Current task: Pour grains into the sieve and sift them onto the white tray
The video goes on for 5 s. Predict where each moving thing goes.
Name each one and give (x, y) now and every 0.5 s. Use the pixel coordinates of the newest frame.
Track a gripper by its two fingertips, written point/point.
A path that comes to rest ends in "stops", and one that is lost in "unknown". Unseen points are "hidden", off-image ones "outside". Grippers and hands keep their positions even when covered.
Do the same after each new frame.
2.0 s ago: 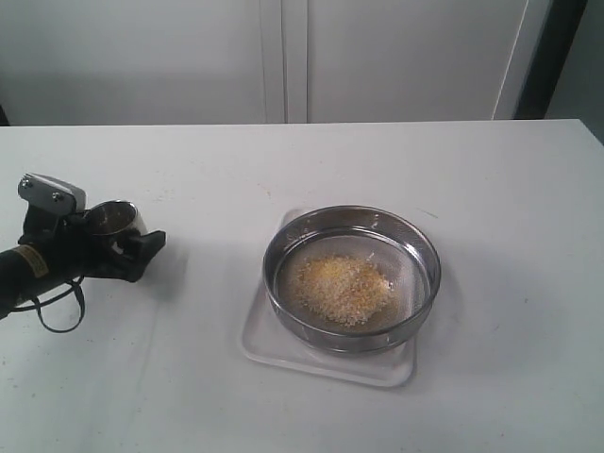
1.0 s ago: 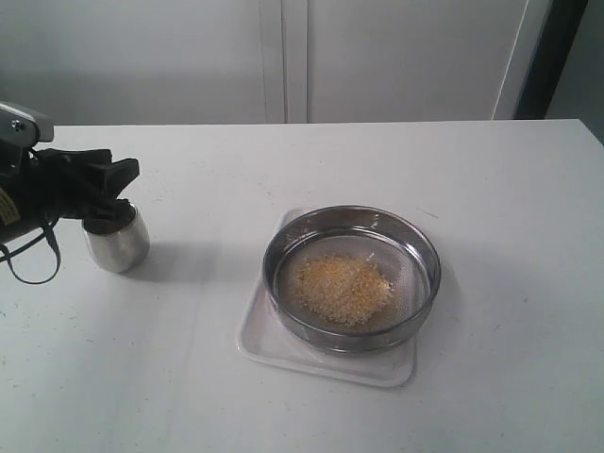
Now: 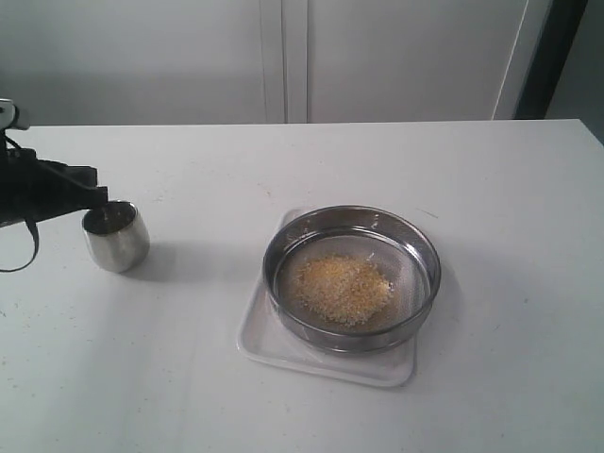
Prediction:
robot's left gripper: (89, 172)/(92, 172) outside outside (10, 303)/(15, 303) (13, 329)/(17, 329) outside stops

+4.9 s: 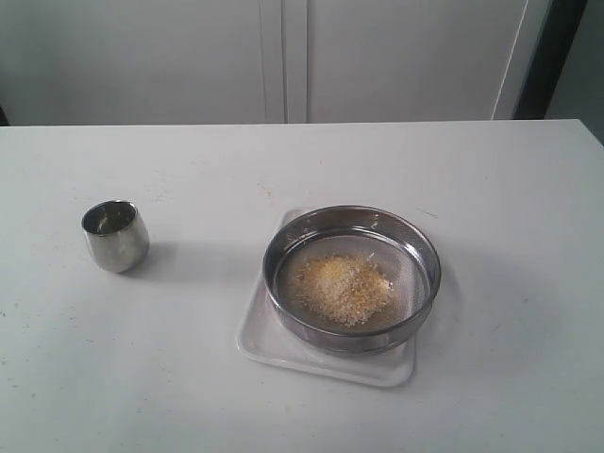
robot's right gripper: outside outside outside outside outside (533, 222)/(533, 222) (448, 229)/(448, 229) (431, 247)/(431, 247) (427, 240)/(460, 239) (417, 282)/(450, 283) (426, 288)/(431, 289)

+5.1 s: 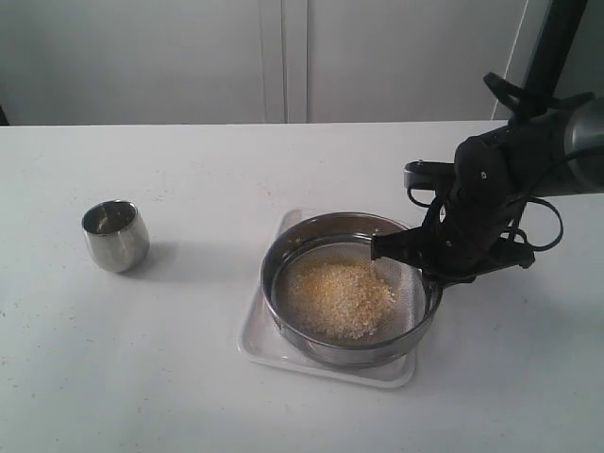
round metal sieve: (351, 290) (343, 262) (341, 265) (340, 269) (340, 260) (341, 251) (337, 276) (342, 275) (342, 262) (344, 228) (353, 260)
robot's right gripper: (427, 289)/(432, 289) (416, 261)/(421, 262) (419, 271)/(423, 272) (415, 273)/(420, 273) (415, 260)/(420, 261) (414, 262)/(418, 263) (412, 266)/(416, 267) (404, 251)/(408, 252) (420, 275)/(424, 276) (416, 256)/(420, 257) (425, 262)/(430, 263)

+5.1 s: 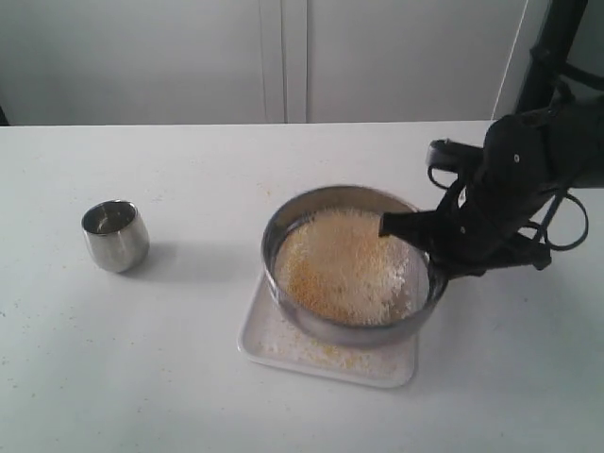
round metal sieve: (354, 266) (341, 275) (333, 265) (340, 263) (347, 265) (340, 259) (331, 258) (345, 259) (355, 285) (351, 273) (349, 262)
robot's right gripper: (430, 277)/(434, 278) (418, 277)/(422, 278) (411, 260)/(415, 261) (418, 260)/(422, 260) (430, 290)/(434, 290) (426, 272)/(431, 273) (407, 258)/(411, 259) (428, 291)/(432, 292) (423, 263)/(427, 264) (422, 267)/(426, 268) (425, 275)/(429, 276)

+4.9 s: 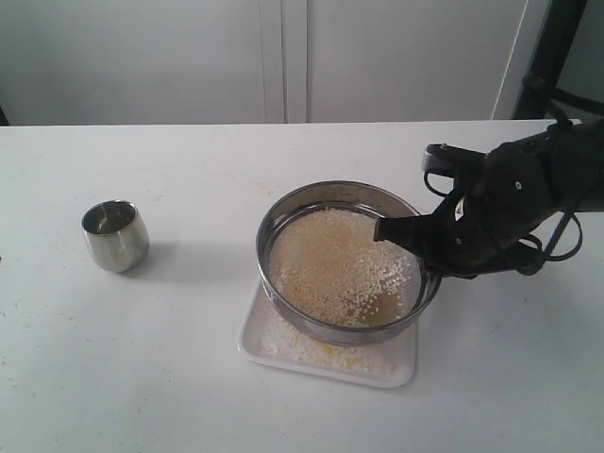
round metal sieve: (348, 262) (354, 262) (358, 266) (379, 259) (412, 245) (442, 237) (446, 231) (465, 231) (496, 234) (517, 250) (517, 261)
robot's right gripper: (424, 272)/(428, 273) (434, 271)/(438, 272) (439, 273)/(443, 274) (454, 261)/(459, 262) (490, 258)/(494, 260) (520, 257)/(524, 259) (517, 251)/(521, 252) (541, 243)/(545, 244) (575, 253)/(580, 254) outside (602, 278)/outside

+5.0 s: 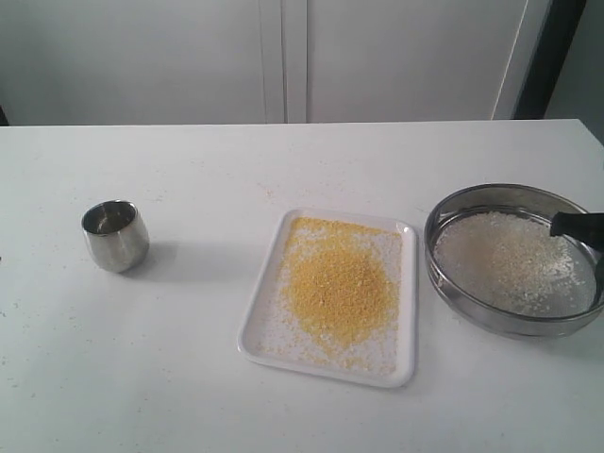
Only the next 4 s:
round metal sieve: (517, 261) (500, 269) (482, 276) stops
white rectangular tray: (333, 298) (324, 298) (314, 298) stops
robot's right gripper: (602, 278)/outside (582, 288)/(586, 289) (559, 292)/(564, 293) (556, 294)/(560, 295) (549, 291)/(565, 295) (532, 287)/(581, 298) (548, 232)/(599, 243) (570, 183)/(591, 187) (533, 176)/(534, 176)

